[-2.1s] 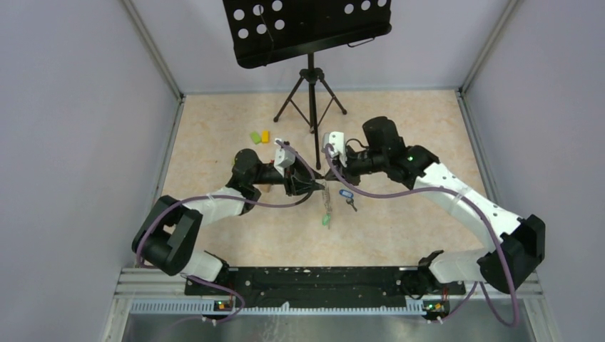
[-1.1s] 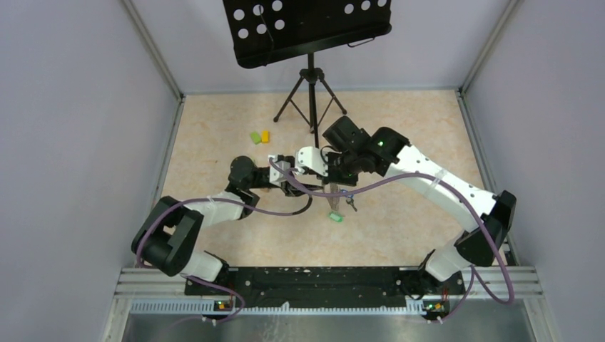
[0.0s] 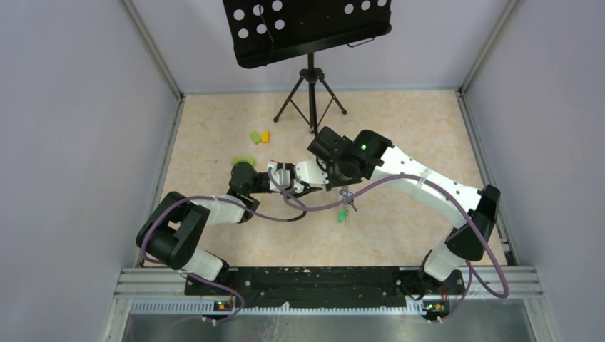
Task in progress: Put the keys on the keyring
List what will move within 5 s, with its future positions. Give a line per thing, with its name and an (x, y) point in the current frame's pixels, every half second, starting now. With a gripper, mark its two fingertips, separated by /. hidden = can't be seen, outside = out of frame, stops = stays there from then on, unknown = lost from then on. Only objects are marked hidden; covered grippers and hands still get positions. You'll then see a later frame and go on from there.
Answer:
large metal keyring: (344, 196) (337, 197) (331, 200) stops
key with green tag: (343, 215) (339, 218) (335, 224) (329, 221) (330, 220) (330, 219) (325, 218) stops
robot's right gripper: (349, 173)/(349, 172) (338, 180)/(338, 179) (333, 182)/(333, 181) (334, 184)/(334, 183) (335, 186)/(335, 185) (331, 183)/(331, 182) stops

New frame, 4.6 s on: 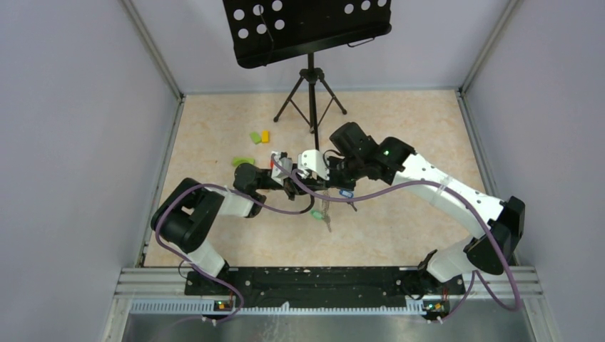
robot's left gripper: (328, 187)/(328, 187) (327, 186)/(327, 186) (326, 186)/(326, 186) (326, 186)/(326, 186) (326, 186)/(326, 186) (326, 186)/(326, 186) (325, 182)/(325, 185) (325, 174)/(325, 182) (326, 176)/(325, 185) (328, 179)/(328, 183) (329, 183)/(329, 183)

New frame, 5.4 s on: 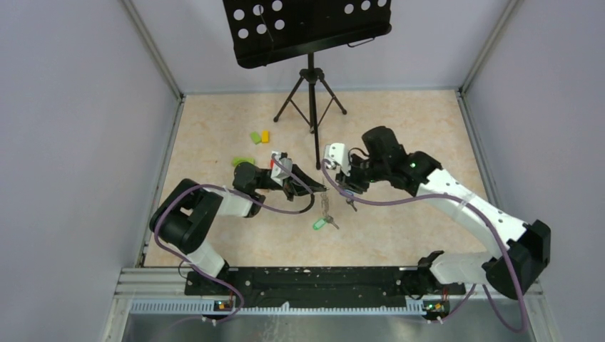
robot's left gripper: (327, 188)/(327, 188) (327, 188)/(327, 188) (326, 188)/(326, 188) (326, 189)/(326, 189) (326, 189)/(326, 189) (325, 180)/(324, 190) (325, 175)/(325, 185) (325, 178)/(325, 184) (326, 181)/(326, 185) (327, 186)/(327, 186) (327, 188)/(327, 188)
robot's right gripper: (338, 186)/(339, 178) (331, 192)/(332, 185) (328, 191)/(328, 185) (326, 191)/(327, 187) (326, 190)/(326, 190) (329, 183)/(329, 182) (329, 184)/(329, 184) stops

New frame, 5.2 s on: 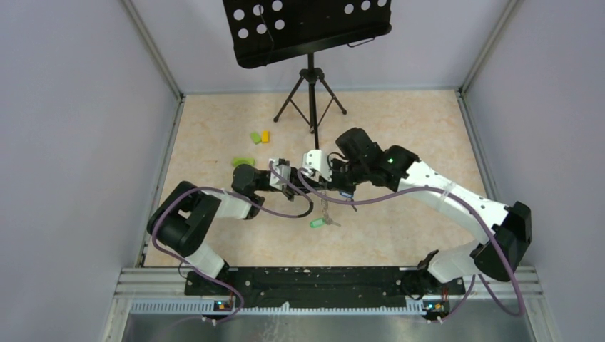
large metal keyring: (324, 201) (325, 204) (324, 205) (324, 205) (323, 205) (323, 205) (325, 205) (338, 207) (359, 208) (373, 211) (374, 213)
key with green tag: (323, 222) (323, 224) (323, 224) (322, 224) (322, 224) (322, 224) (323, 224) (325, 225) (349, 226) (358, 229) (360, 228)
robot's left gripper: (327, 187)/(327, 187) (326, 191)/(326, 191) (326, 191)/(326, 191) (326, 192)/(326, 192) (326, 192)/(326, 192) (326, 192)/(326, 192) (326, 192)/(326, 192) (326, 182)/(325, 191) (336, 164)/(338, 177) (350, 184)/(353, 192) (349, 190)/(352, 196)
robot's right gripper: (329, 188)/(329, 186) (330, 188)/(331, 183) (331, 196)/(332, 188) (328, 194)/(328, 187) (326, 193)/(326, 189) (326, 194)/(326, 190) (326, 194)/(326, 193) (339, 195)/(339, 194) (369, 197)/(369, 197) (379, 202)/(379, 202) (379, 205)/(380, 204)

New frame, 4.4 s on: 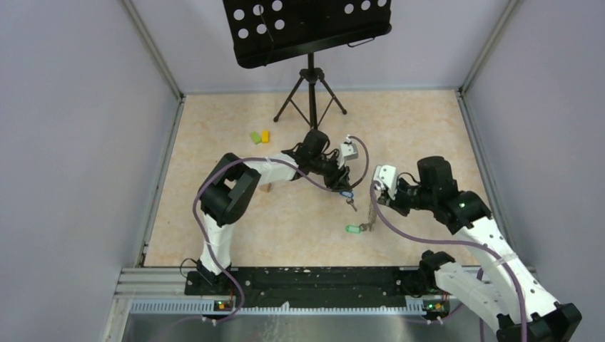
robot's left gripper: (349, 181)/(352, 190) (349, 189)/(352, 195) (350, 195)/(352, 198) (353, 199)/(353, 199) (351, 197)/(351, 197) (347, 197)/(347, 197) (340, 200)/(340, 200) (336, 200)/(337, 207) (342, 200)/(341, 209) (340, 202)/(339, 205) (342, 203)/(342, 203)

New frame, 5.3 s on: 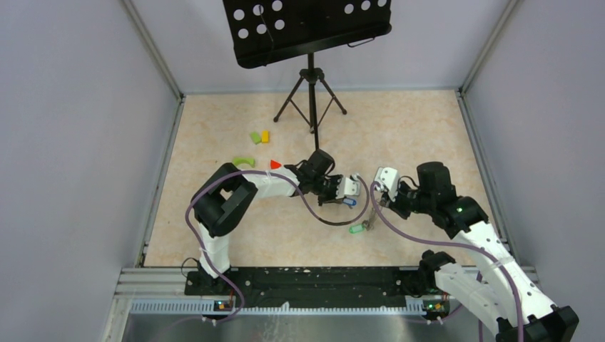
large metal keyring: (374, 213) (374, 213) (374, 213) (374, 213) (374, 213) (374, 213) (374, 213) (374, 213) (373, 213) (364, 209) (356, 205)
key with blue tag: (347, 201) (348, 201) (348, 200) (348, 200) (348, 199) (349, 199) (349, 199) (350, 199) (335, 194) hidden hidden
robot's left gripper: (342, 202)/(342, 202) (342, 197)/(342, 201) (342, 196)/(342, 200) (343, 194)/(343, 198) (344, 193)/(344, 197) (344, 196)/(344, 196) (345, 197)/(345, 197) (346, 196)/(346, 196) (336, 193)/(336, 193) (331, 196)/(331, 196) (327, 191)/(327, 191)
robot's right gripper: (381, 202)/(381, 202) (381, 202)/(381, 202) (381, 202)/(381, 202) (381, 202)/(381, 202) (381, 203)/(381, 202) (381, 203)/(381, 202) (381, 203)/(381, 202) (381, 203)/(381, 202) (380, 203)/(380, 203) (371, 201)/(371, 200) (358, 192)/(358, 191)

